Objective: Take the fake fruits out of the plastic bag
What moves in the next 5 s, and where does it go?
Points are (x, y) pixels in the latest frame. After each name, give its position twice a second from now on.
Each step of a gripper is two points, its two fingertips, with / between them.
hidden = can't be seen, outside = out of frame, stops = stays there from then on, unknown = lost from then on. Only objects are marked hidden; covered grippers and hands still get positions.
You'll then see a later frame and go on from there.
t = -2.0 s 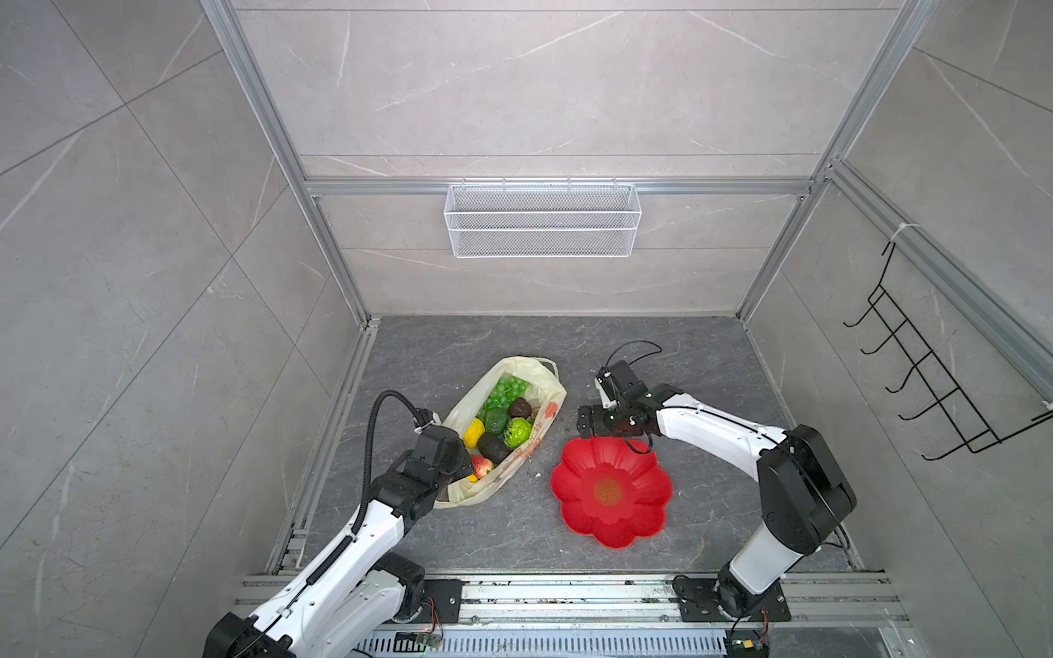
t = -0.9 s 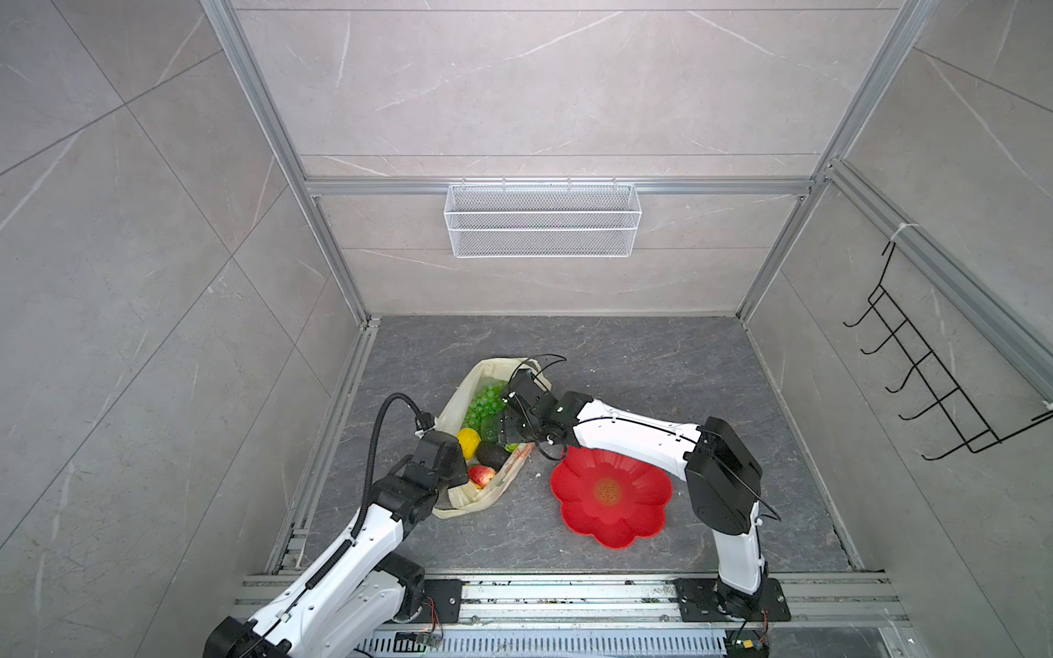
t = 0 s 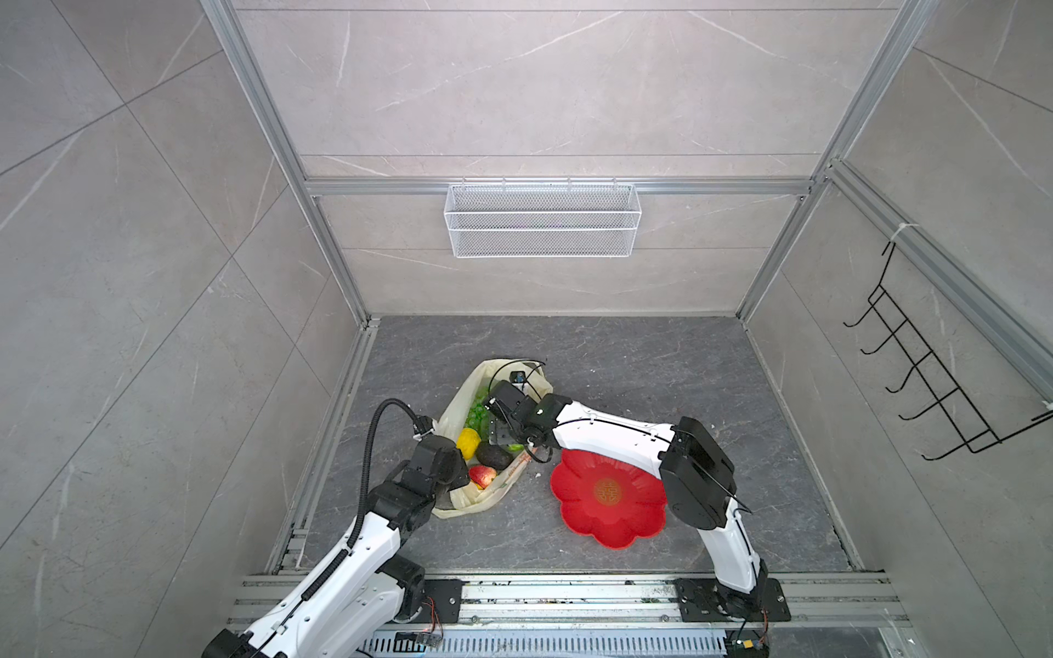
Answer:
bumpy light green fruit: (513, 443) hidden hidden hidden hidden hidden hidden (633, 485) (638, 488) (636, 494) (629, 500)
right gripper: (500, 446)/(522, 434) (500, 449)/(525, 439) (500, 449)/(525, 439) (506, 442)/(529, 434) (508, 438)/(531, 430) (558, 463)/(578, 449) (599, 491)/(621, 474) (615, 501)/(638, 479) (621, 505)/(641, 479) (620, 510)/(638, 483) (608, 515)/(627, 488)

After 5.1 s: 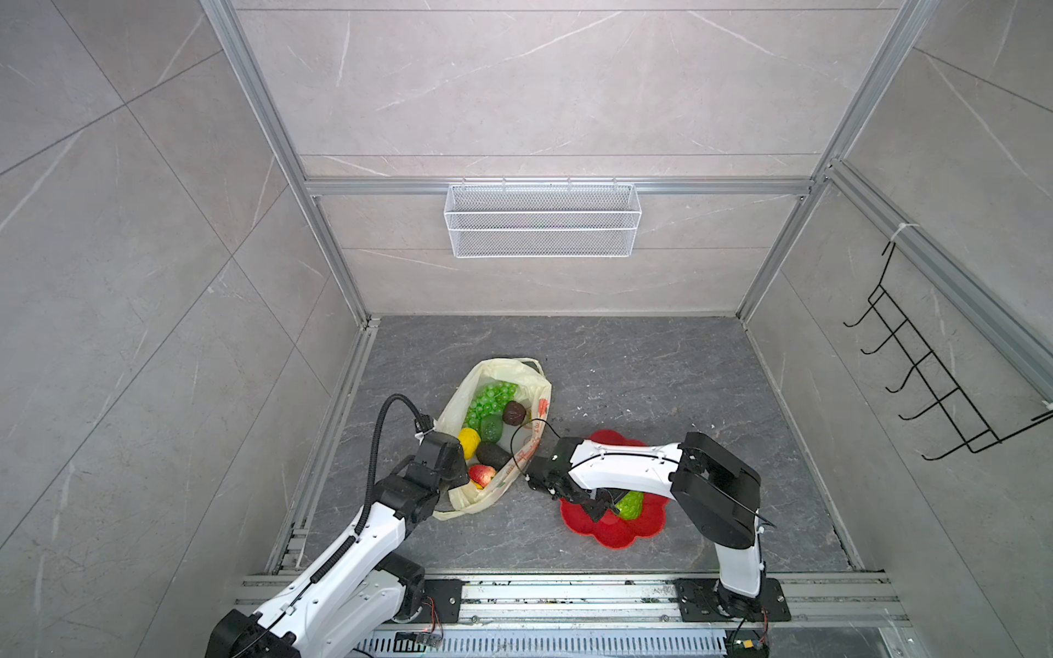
right gripper: (604, 517)/(624, 489) (589, 517)/(610, 493) (523, 466)/(541, 454) (485, 444)/(507, 434) (480, 438)/(502, 431) (480, 436)/(501, 430) (479, 434)/(500, 429) (495, 435)/(516, 428) (523, 441)/(543, 433) (599, 466)/(620, 457) (626, 475)/(647, 467)

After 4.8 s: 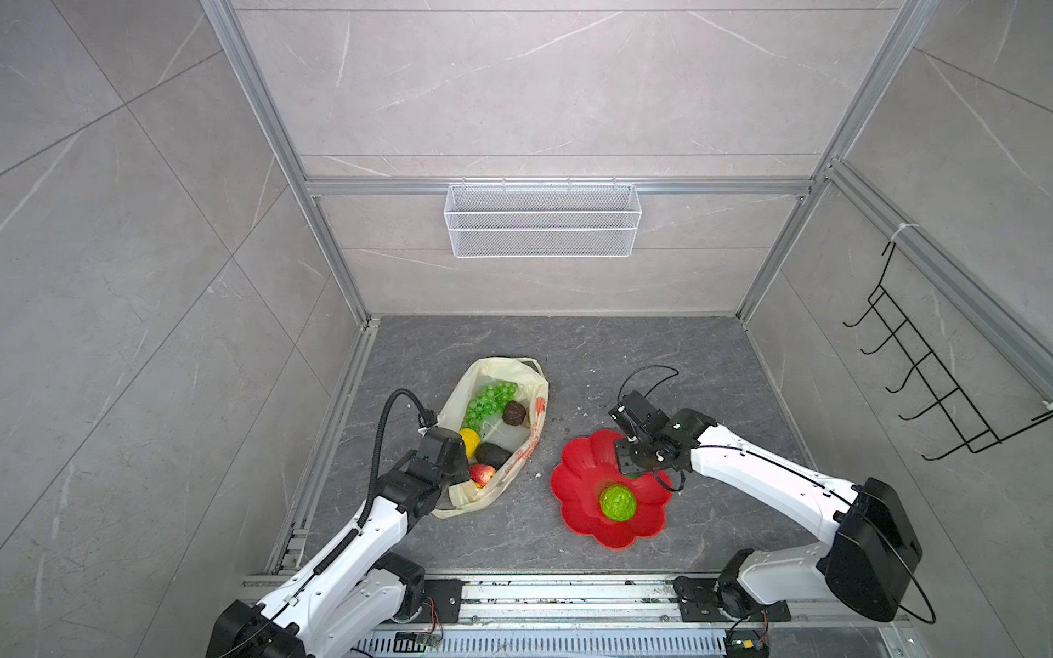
right gripper: (624, 472)/(645, 464) (629, 480)/(650, 472) (624, 482)/(645, 474) (621, 482)/(643, 474) (619, 482)/(643, 474) (616, 480)/(644, 472) (585, 468)/(607, 459) (503, 464)/(510, 442) (472, 469)/(462, 446) (467, 462)/(454, 442) (466, 459)/(452, 440)

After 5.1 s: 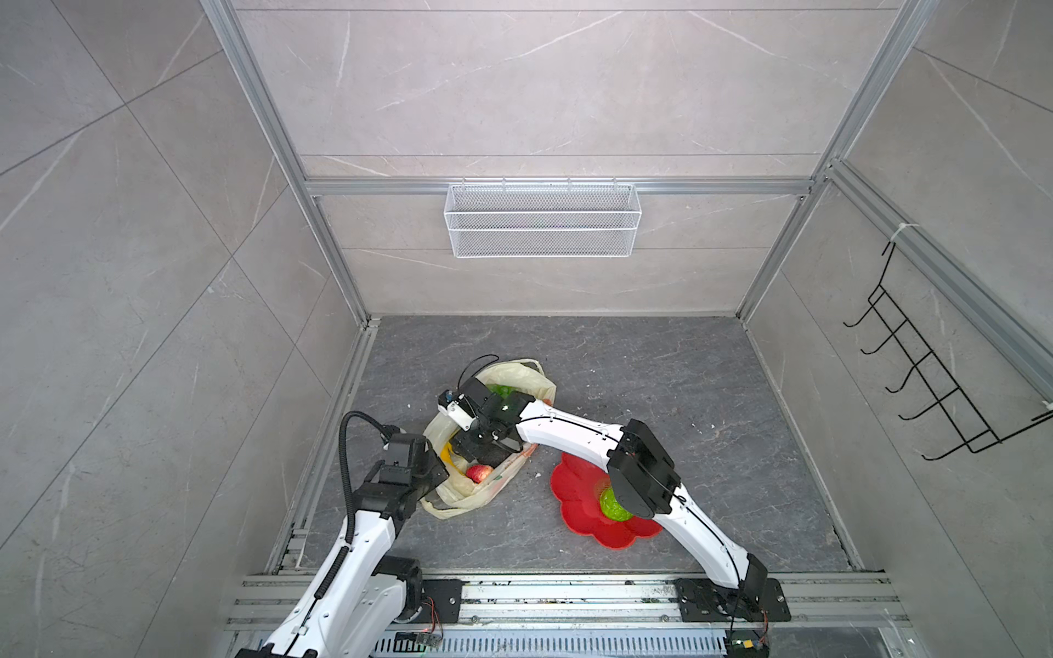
yellow lemon: (462, 444) (472, 439) (507, 432) (555, 443) (580, 459) (583, 469) (585, 472) (591, 474) stops
right gripper: (466, 459)/(452, 439) (477, 453)/(466, 434) (513, 445)/(505, 425) (562, 456)/(555, 433) (586, 470)/(579, 449) (587, 479)/(581, 459) (588, 482)/(581, 462) (594, 482)/(584, 464) (593, 482)/(582, 462) (569, 480)/(560, 457) (526, 472)/(516, 449)

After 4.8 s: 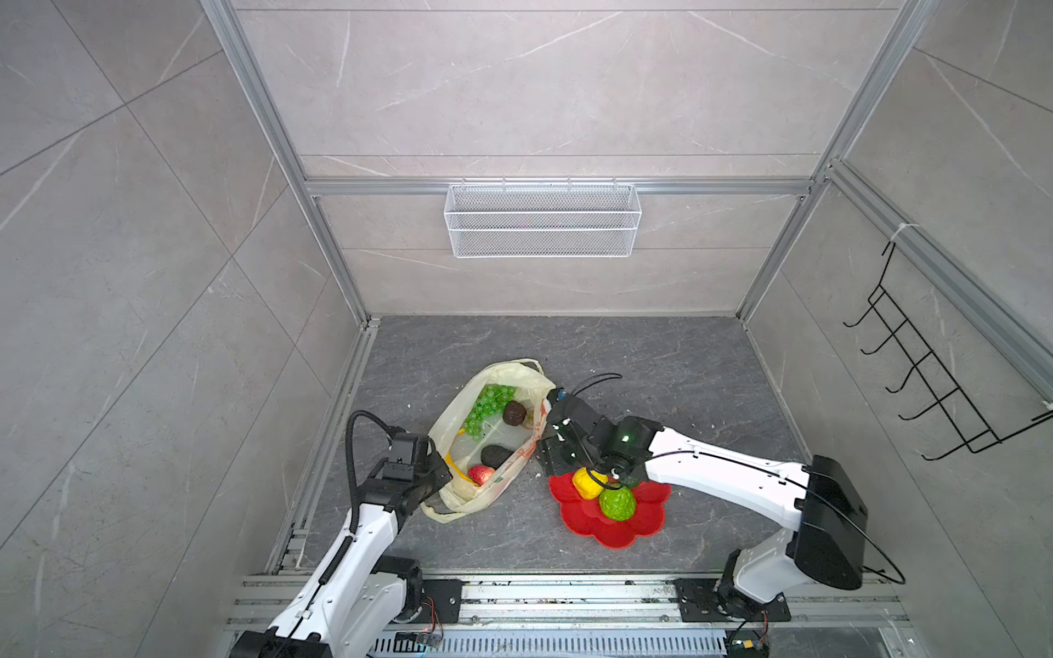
black avocado: (497, 456) (498, 456) (498, 456) (498, 456) (500, 456) (500, 456) (500, 456) (502, 456) (506, 445) (543, 461) (581, 485)
right gripper: (548, 475)/(540, 451) (500, 469)/(489, 447) (497, 469)/(484, 449) (500, 469)/(484, 452) (503, 470)/(487, 456) (505, 468)/(488, 454) (507, 466)/(489, 453) (508, 466)/(490, 454) (512, 456)/(494, 442) (550, 472)/(531, 457) (589, 497)/(569, 482)

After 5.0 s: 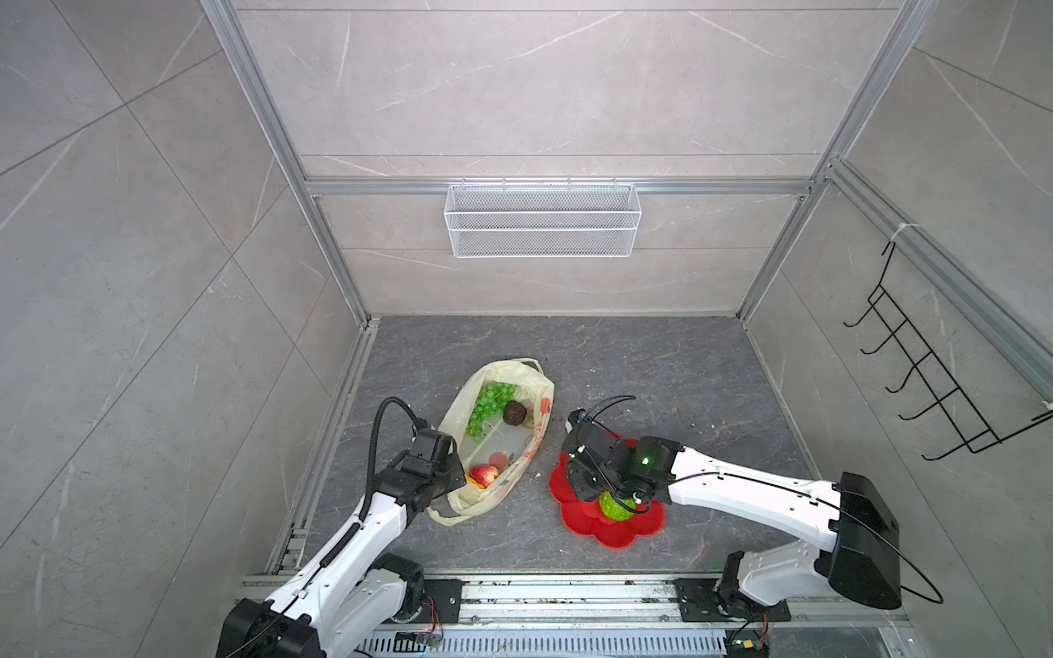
black avocado: (581, 484) (579, 508) (583, 507) hidden hidden hidden (587, 498) stops
right gripper: (589, 495)/(569, 480) (587, 521)/(566, 507) (593, 518)/(572, 508) (596, 515)/(574, 507) (598, 513)/(573, 506) (592, 510)/(567, 502) (580, 507)/(557, 495) (538, 495)/(522, 479) (497, 490)/(485, 469) (517, 447)/(499, 440) (520, 426)/(499, 421)

